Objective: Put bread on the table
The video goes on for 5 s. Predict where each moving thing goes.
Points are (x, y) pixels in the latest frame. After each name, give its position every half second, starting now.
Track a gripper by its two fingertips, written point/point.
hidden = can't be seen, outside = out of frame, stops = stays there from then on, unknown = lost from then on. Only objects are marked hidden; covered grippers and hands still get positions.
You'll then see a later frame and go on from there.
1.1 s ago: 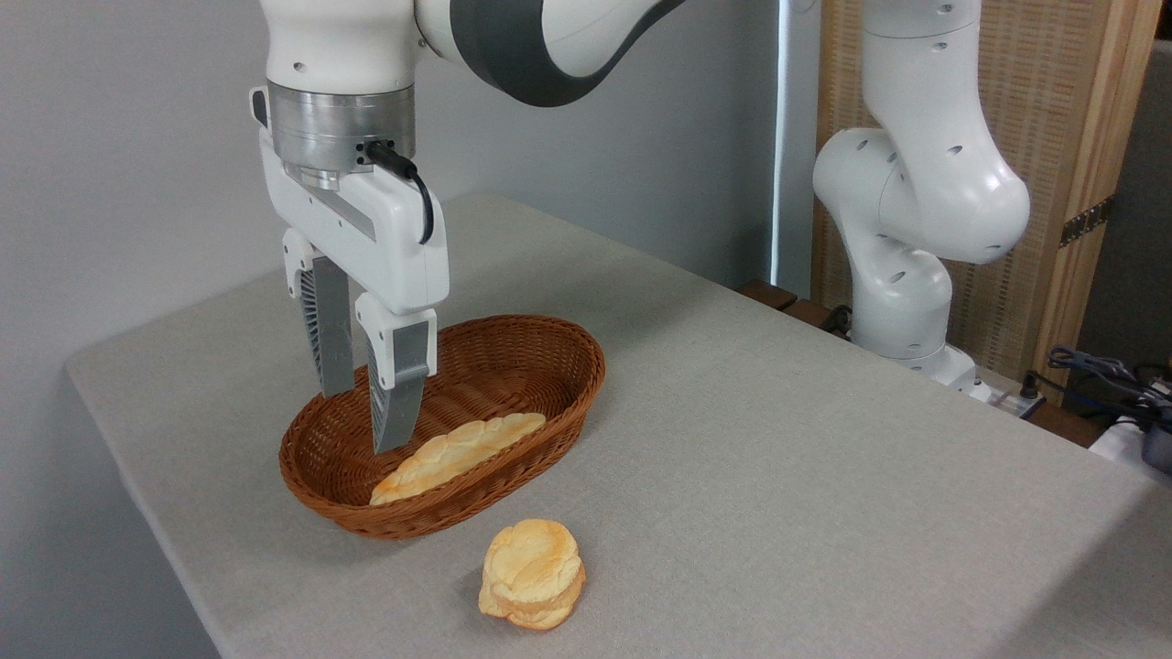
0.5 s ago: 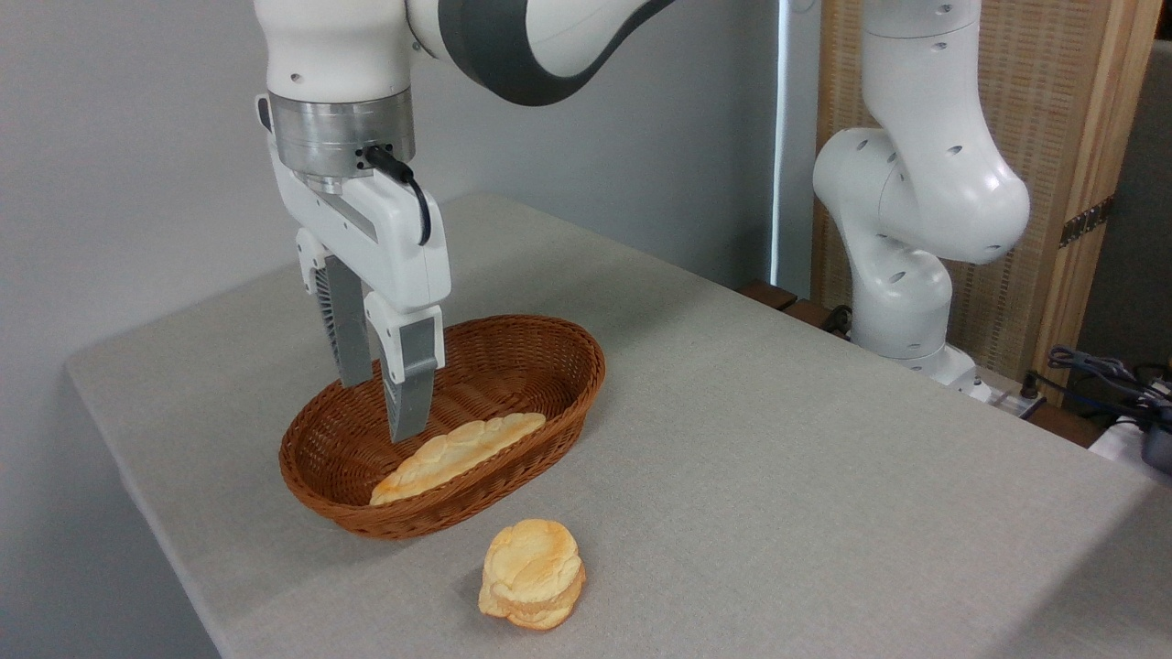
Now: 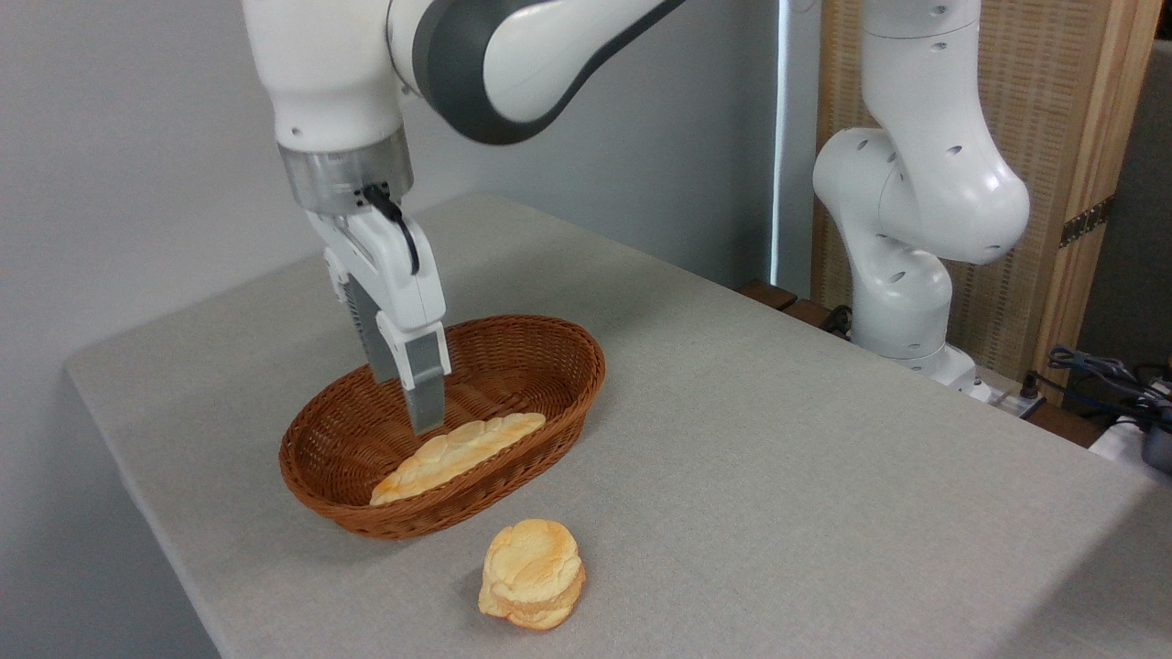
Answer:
long golden bread: (458, 459) (458, 459) (458, 461) (457, 461) (456, 461) (444, 451) (429, 437) (413, 424) (456, 434) (513, 450) (569, 467)
robot gripper: (428, 428)/(385, 379) (487, 443)/(445, 397) (493, 458)/(460, 423) (488, 462)/(456, 429) (484, 466)/(453, 435) (472, 454)/(444, 425) (457, 437)/(435, 412) (442, 421)/(425, 398) (486, 427)/(465, 404) (544, 439)/(517, 414) (603, 450)/(569, 425)

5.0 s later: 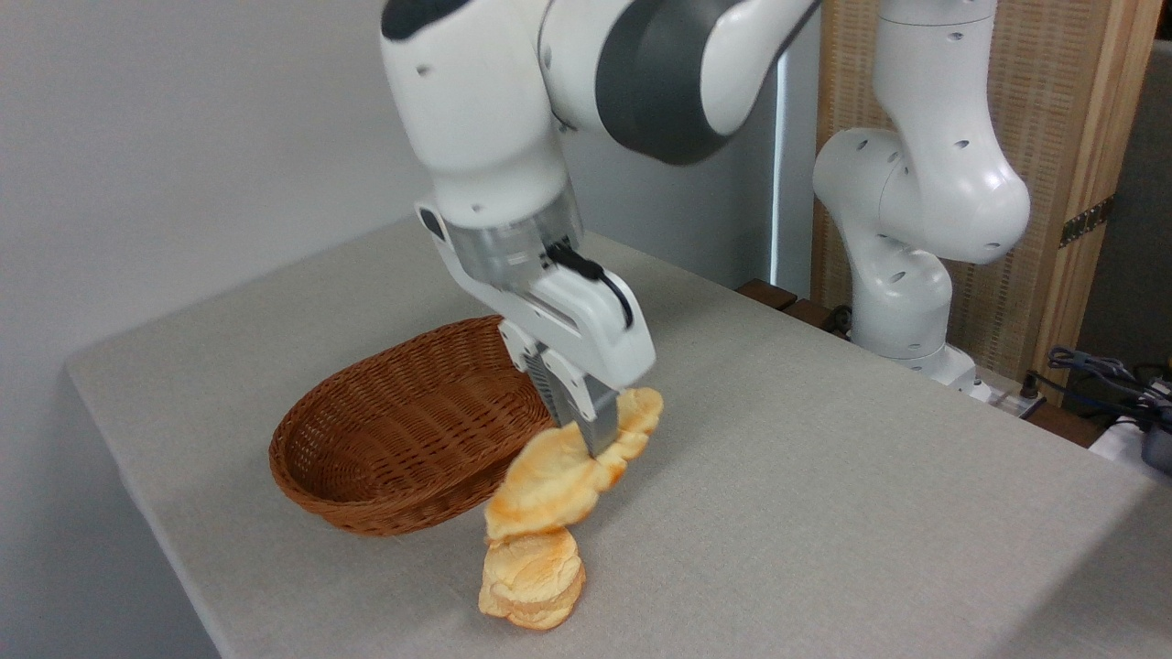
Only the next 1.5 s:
long golden bread: (569, 467) (603, 514) (614, 524) (615, 524)
robot gripper: (603, 450)/(569, 425) (636, 476)/(583, 440) (630, 474)/(571, 434) (520, 443)/(470, 393)

